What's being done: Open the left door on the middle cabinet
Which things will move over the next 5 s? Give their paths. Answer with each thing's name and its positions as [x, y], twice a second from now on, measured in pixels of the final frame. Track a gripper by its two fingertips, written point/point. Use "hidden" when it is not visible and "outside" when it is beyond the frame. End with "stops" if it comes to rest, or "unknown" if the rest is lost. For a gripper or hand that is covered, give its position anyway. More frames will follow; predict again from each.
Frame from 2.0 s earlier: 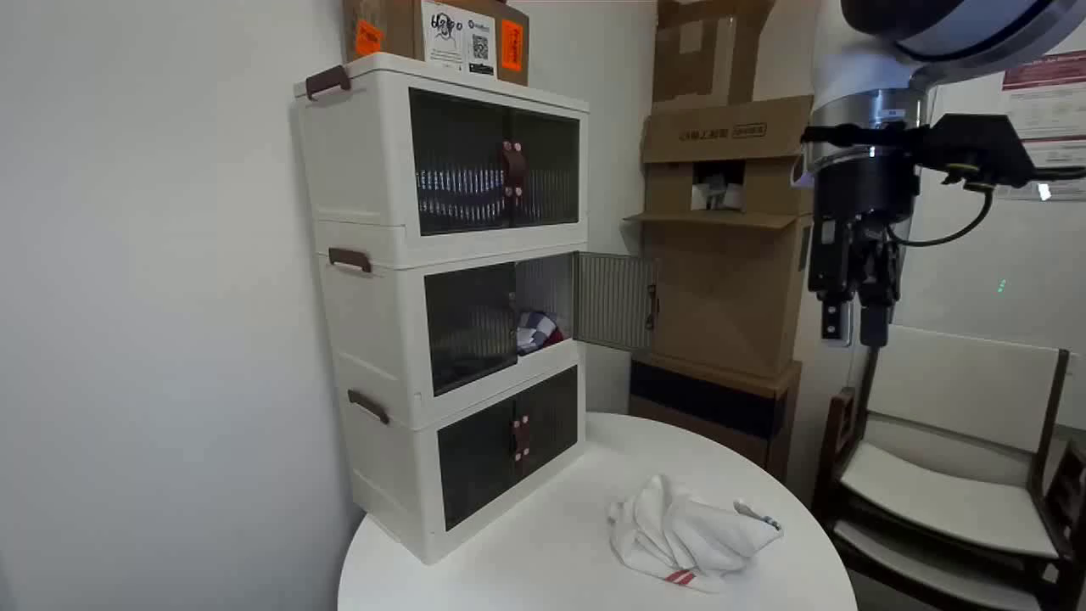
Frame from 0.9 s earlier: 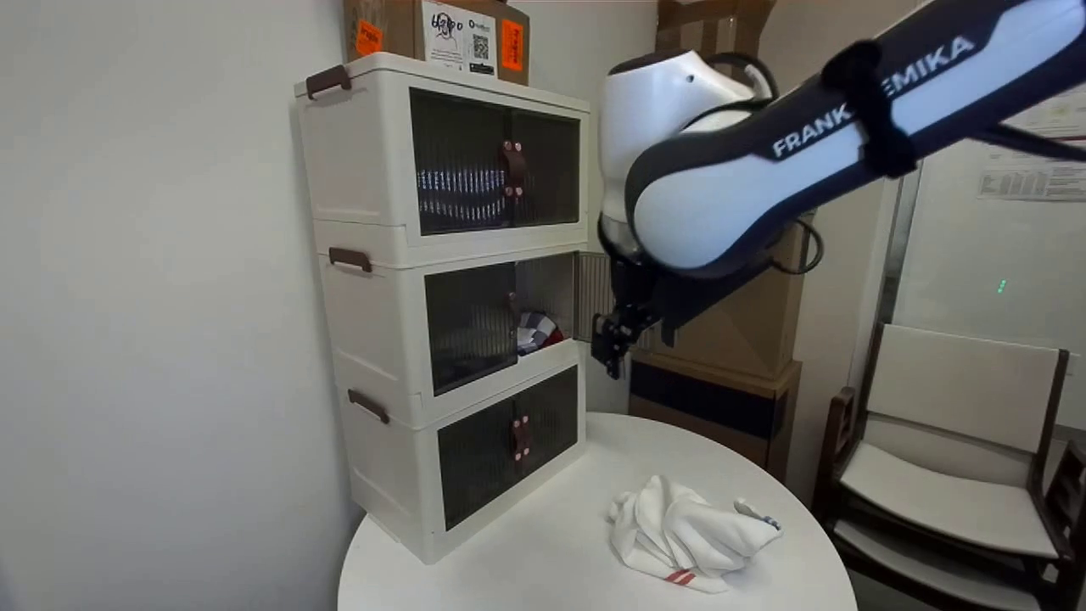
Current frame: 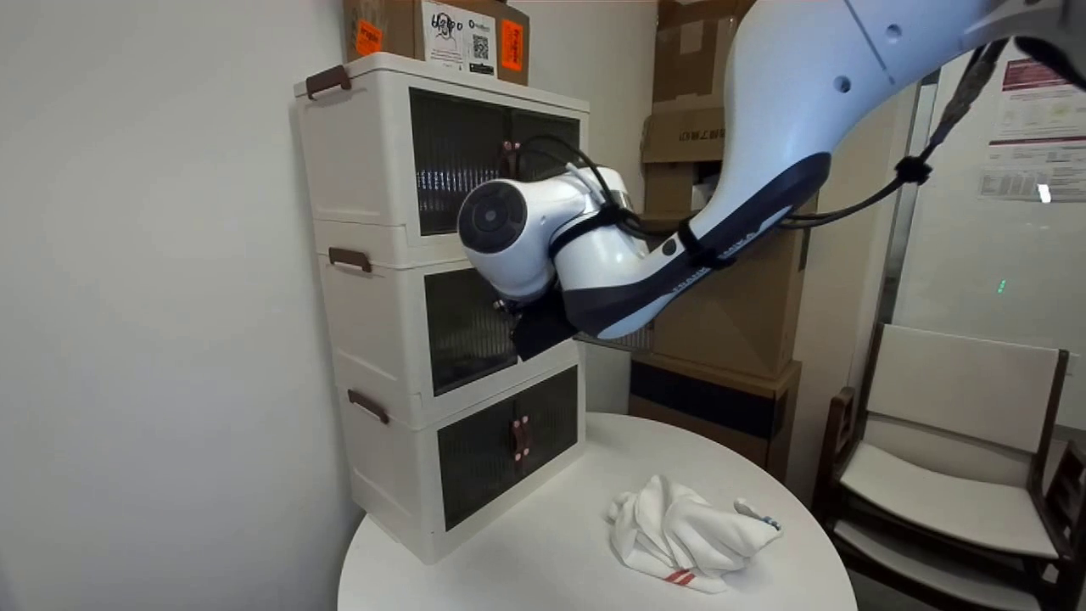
gripper: [566, 286]/[521, 310] [535, 336]/[491, 353] [529, 338]/[485, 353] [537, 337]/[492, 354] [556, 314]/[511, 331] [566, 312]/[522, 327] [562, 310]/[518, 324] [553, 307]/[511, 320] [539, 314]/[516, 321] [523, 322]/[522, 323] [528, 358]/[527, 359]

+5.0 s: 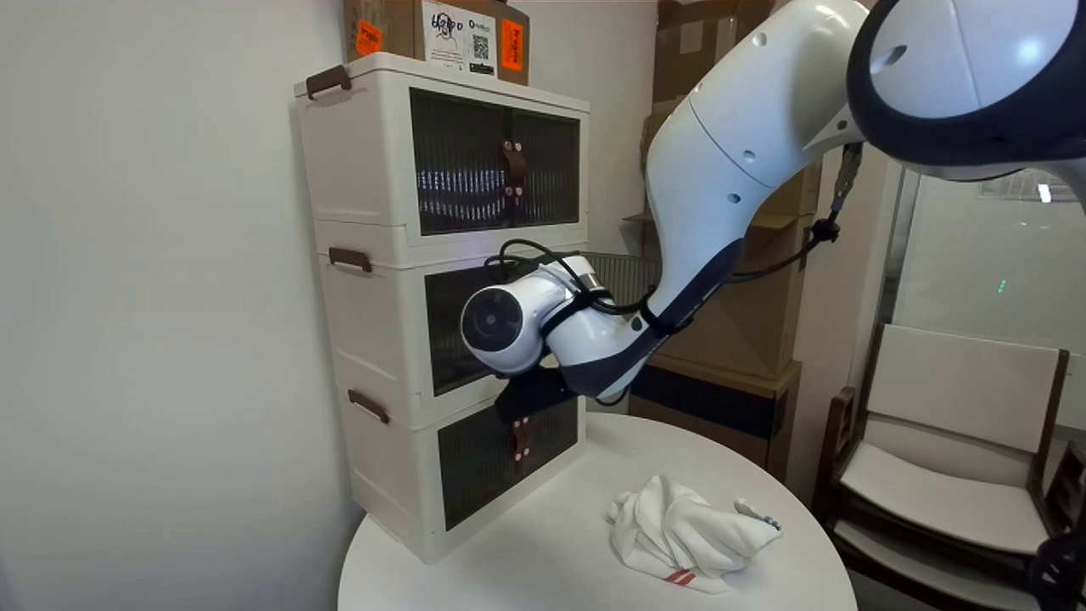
gripper: [528, 358]/[527, 359] [548, 341]/[524, 351] [553, 308]/[509, 324] [554, 294]/[510, 310] [554, 300]/[513, 315] [535, 309]/[515, 316] [518, 315]/[515, 316] [524, 318]/[521, 320] [536, 326]/[522, 331] [525, 346]/[483, 362] [527, 381]/[481, 408]

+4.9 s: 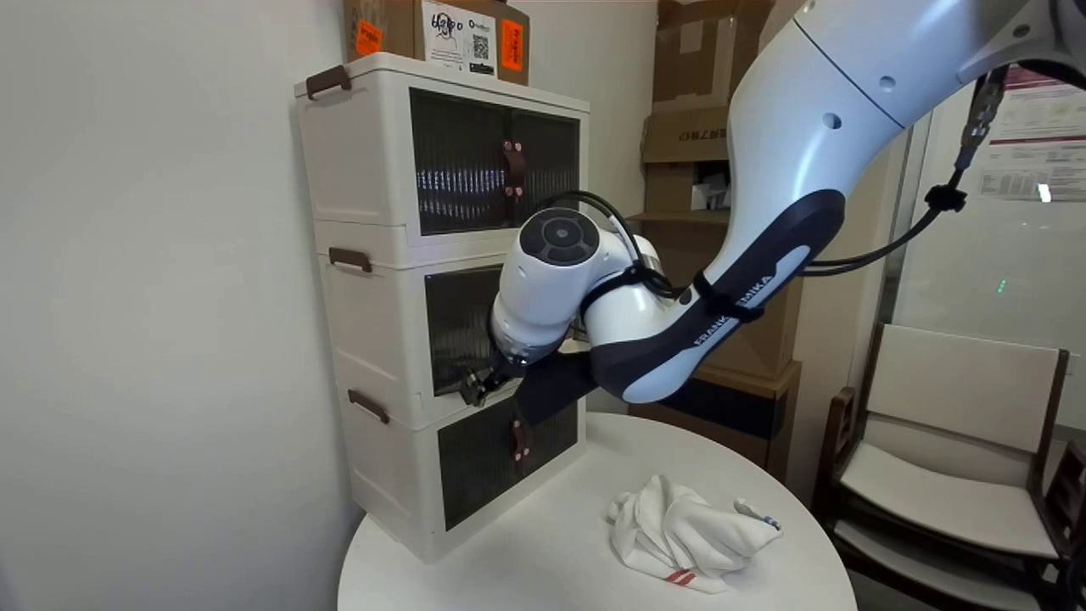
dark translucent ribbed cabinet door with brown handle: [484, 328] [484, 328] [484, 328] [484, 328] [484, 328] [484, 328] [486, 330] [485, 334] [477, 344] [470, 348] [463, 350]
gripper: [524, 374]/[476, 400] [544, 386]/[508, 425] [539, 295]/[509, 332] [558, 182]/[527, 211] [548, 223]/[518, 244] [532, 260]/[509, 283] [508, 279]/[490, 304] [498, 296]/[474, 321] [488, 304]/[449, 327] [474, 312]/[421, 333] [468, 312]/[411, 331]

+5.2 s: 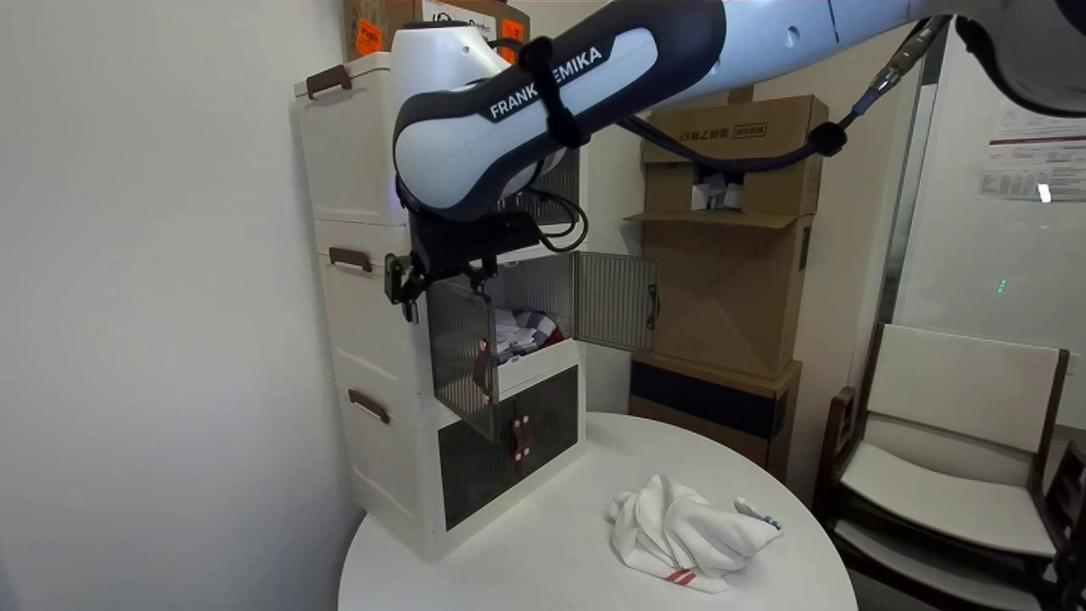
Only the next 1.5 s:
gripper: [473, 301]/[416, 319] [498, 227]/[440, 231] [564, 195]/[511, 195] [615, 287]/[570, 298]

